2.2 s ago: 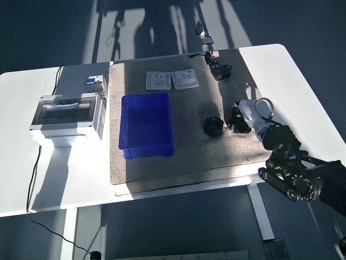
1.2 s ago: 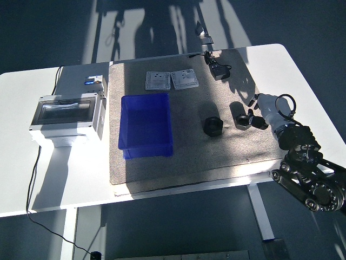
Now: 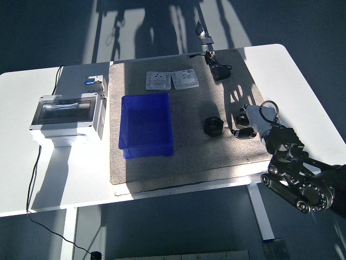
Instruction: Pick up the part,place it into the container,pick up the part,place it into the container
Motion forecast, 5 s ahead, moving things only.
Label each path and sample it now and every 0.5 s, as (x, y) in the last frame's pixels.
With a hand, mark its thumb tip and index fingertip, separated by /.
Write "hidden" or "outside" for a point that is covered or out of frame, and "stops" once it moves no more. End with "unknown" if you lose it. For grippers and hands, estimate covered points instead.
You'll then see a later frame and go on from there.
black hexagonal nut: (243, 122) (246, 120) (202, 120) (159, 123) (159, 132) (154, 141) (146, 145) stops
five-fingered robot hand: (232, 131)/(241, 109) (241, 126)/(244, 111) (199, 128)/(199, 109) (158, 133)/(154, 112) (157, 138)/(152, 118) (157, 132)/(153, 106) (180, 119)/(175, 88) (207, 134)/(205, 106) (208, 136)/(208, 113) (211, 134)/(209, 114) (212, 131)/(212, 112)

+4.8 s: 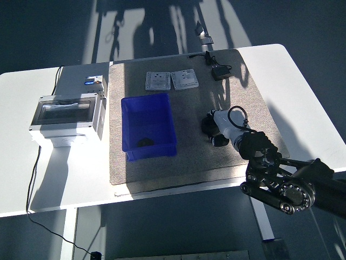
black hexagonal nut: (146, 145) (146, 145) (146, 145) (146, 145) (146, 145) (145, 144) (141, 143) stops
black hexagonal nut: (210, 125) (215, 117) (221, 106) (202, 100) (161, 112) (149, 120) (158, 132) (162, 138) stops
five-fingered robot hand: (210, 134)/(208, 115) (216, 126)/(218, 108) (220, 115)/(226, 98) (203, 110)/(206, 91) (165, 124)/(160, 104) (155, 129)/(146, 111) (156, 128)/(154, 105) (200, 100)/(209, 77) (289, 90)/(303, 82) (315, 75)/(336, 62) (323, 80)/(344, 68)

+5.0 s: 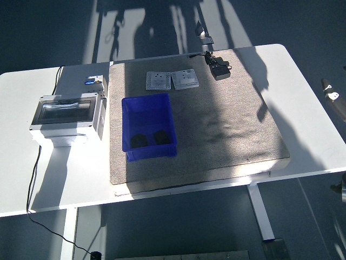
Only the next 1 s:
robot's right hand: (328, 76) outside outside

